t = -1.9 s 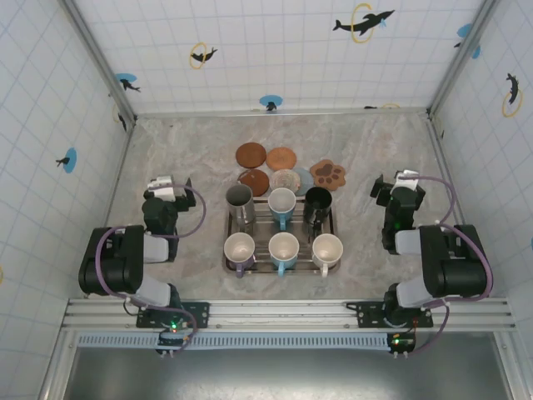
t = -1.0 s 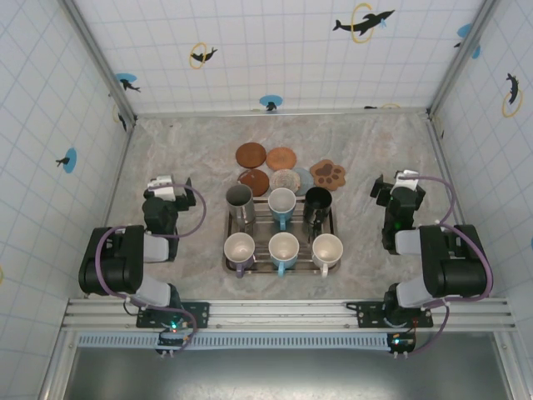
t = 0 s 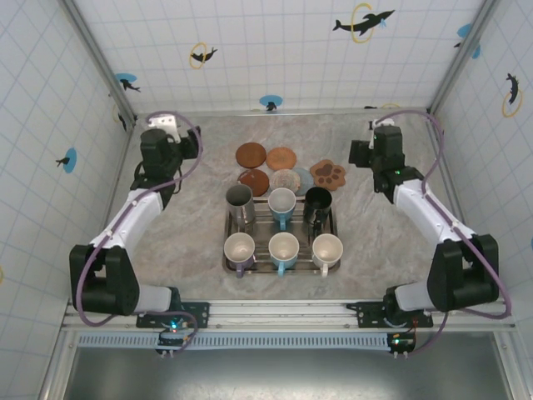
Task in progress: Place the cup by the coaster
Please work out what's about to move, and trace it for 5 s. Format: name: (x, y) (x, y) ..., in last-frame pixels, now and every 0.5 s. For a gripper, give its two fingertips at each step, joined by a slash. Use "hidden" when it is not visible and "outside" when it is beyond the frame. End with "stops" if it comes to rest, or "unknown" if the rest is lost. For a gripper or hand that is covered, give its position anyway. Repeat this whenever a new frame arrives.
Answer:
paw-shaped coaster: (328, 175) (328, 175) (328, 175) (328, 175) (328, 175) (330, 175) (337, 178) (345, 181) (350, 182) stops
robot's left gripper: (179, 131)/(199, 129) (213, 132)/(232, 131) (234, 131)/(252, 131) (245, 126)/(264, 127) (249, 120)/(269, 121) (250, 122)/(269, 122) (249, 121)/(268, 122) (248, 122)/(268, 122) (249, 122)/(269, 124) (249, 129)/(268, 131) (248, 129)/(267, 131)
robot's right gripper: (355, 144)/(383, 145) (333, 155)/(353, 156) (318, 158)/(339, 159) (314, 162)/(337, 162) (312, 168)/(335, 167) (313, 167)/(336, 166) (323, 168)/(346, 167) (337, 168)/(360, 168) (341, 159)/(367, 161) (342, 193)/(366, 196) (341, 196)/(359, 199)

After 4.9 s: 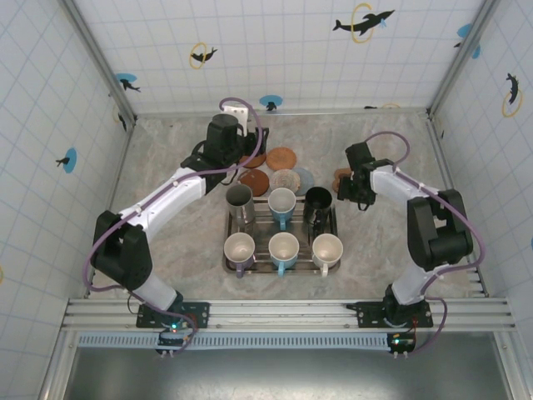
paw-shaped coaster: (350, 182) (350, 179) (351, 175) stops
robot's left gripper: (248, 129)/(268, 131) (248, 131)/(267, 132) (246, 132)/(266, 133) (243, 133)/(263, 134) (246, 136)/(268, 140) (250, 159)/(269, 166) (247, 171)/(266, 179) (248, 175)/(267, 182) stops
robot's right gripper: (342, 195)/(360, 198) (342, 198)/(356, 201) (343, 190)/(352, 192) (345, 184)/(354, 187) (343, 178)/(359, 184) (344, 170)/(363, 177) (344, 172)/(363, 179) (343, 172)/(362, 179) stops

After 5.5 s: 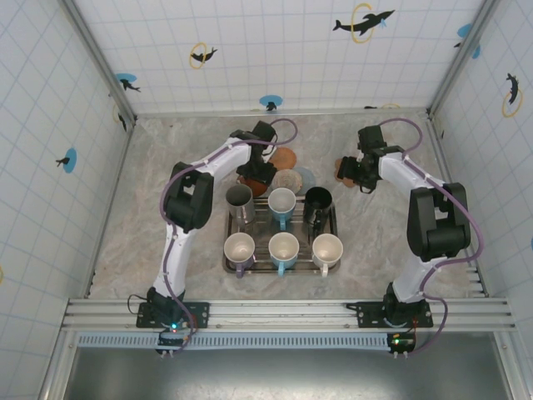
scuffed dark brown coaster: (252, 182) (243, 180) (230, 177) (220, 173) (213, 169) stops
robot's left gripper: (250, 176)/(268, 184) (242, 174)/(261, 181) (225, 169)/(244, 175) (214, 164)/(234, 168) (207, 160)/(226, 163) (210, 144)/(230, 146) (225, 129)/(244, 129) (237, 134)/(254, 132) (237, 138)/(252, 135) (241, 140)/(255, 138) (241, 145)/(255, 142)
robot's right gripper: (338, 174)/(359, 182) (338, 174)/(359, 181) (338, 174)/(359, 182) (338, 174)/(359, 182) (338, 174)/(358, 181) (328, 150)/(346, 156) (285, 135)/(294, 137) (265, 134)/(270, 138) (257, 130)/(261, 134) (259, 132)/(262, 136) (257, 139)/(260, 142)

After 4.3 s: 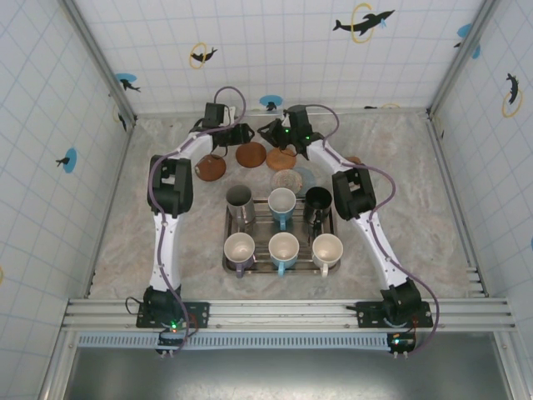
brown wooden coaster: (251, 155) (250, 156) (249, 157) (244, 165) (241, 168) stops
robot's left gripper: (240, 137)/(254, 134) (241, 144)/(255, 141) (241, 147)/(254, 145) (237, 149)/(251, 147) (234, 143)/(249, 141) (233, 140)/(248, 138) (225, 135)/(242, 133) (216, 165)/(235, 162) (217, 169)/(235, 165) (220, 175)/(238, 171) (222, 179)/(240, 175)
robot's right gripper: (259, 130)/(262, 134) (258, 137)/(261, 140) (256, 141)/(259, 144) (250, 150)/(253, 152) (248, 153)/(251, 155) (244, 156)/(247, 158) (251, 144)/(255, 147) (260, 139)/(269, 142) (256, 163)/(266, 165) (253, 169)/(262, 172) (249, 169)/(256, 173)

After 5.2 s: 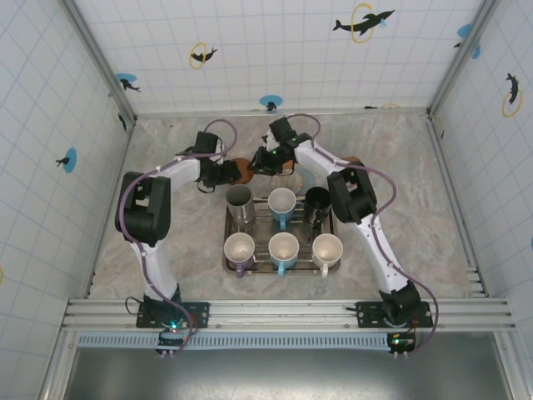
orange round coaster: (280, 161) (280, 161) (280, 161) (280, 161) (280, 161) (279, 161) (275, 163) (266, 167) stops
robot's left gripper: (223, 181)/(240, 177) (225, 181)/(242, 177) (226, 179)/(243, 175) (220, 167)/(238, 162) (216, 160)/(235, 155) (218, 149)/(236, 144) (218, 145)/(236, 141) stops
robot's right gripper: (248, 169)/(255, 172) (245, 165)/(251, 169) (243, 163)/(249, 167) (245, 162)/(254, 168) (264, 143)/(270, 146) (281, 152)/(287, 155) (278, 160)/(283, 162) (268, 164)/(274, 165) (265, 163)/(270, 165) (265, 163)/(270, 165) (267, 157)/(273, 160)

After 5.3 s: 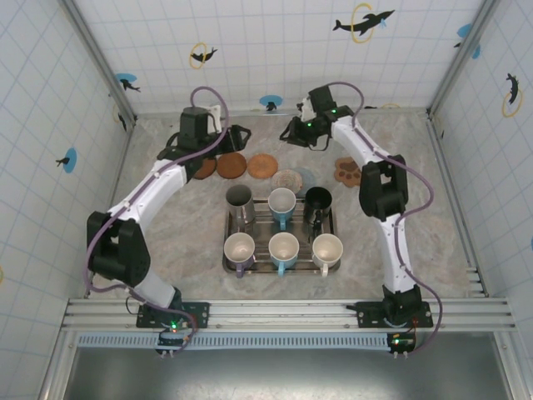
beige woven coaster: (286, 182) (286, 182) (286, 182) (287, 181) (292, 175) (296, 171) (294, 169) (291, 168) stops
blue-grey round coaster: (301, 181) (301, 181) (301, 181) (302, 179) (307, 173) (316, 170) (319, 168) stops
robot's left gripper: (233, 137)/(250, 133) (267, 148)/(283, 147) (279, 169)/(290, 169) (281, 178)/(289, 177) (286, 175)/(293, 174) (290, 171)/(297, 171) (286, 169)/(294, 168) (286, 166)/(293, 165) (285, 165)/(292, 164) (284, 163)/(292, 162) (286, 161)/(295, 160)
robot's right gripper: (281, 138)/(287, 141) (304, 162)/(304, 162) (306, 177)/(306, 177) (308, 175)/(308, 175) (313, 169)/(313, 169) (323, 166)/(323, 166) (327, 165)/(327, 165) (330, 164)/(330, 164) (333, 164)/(333, 164) (332, 163)/(332, 163) (327, 162)/(327, 162)

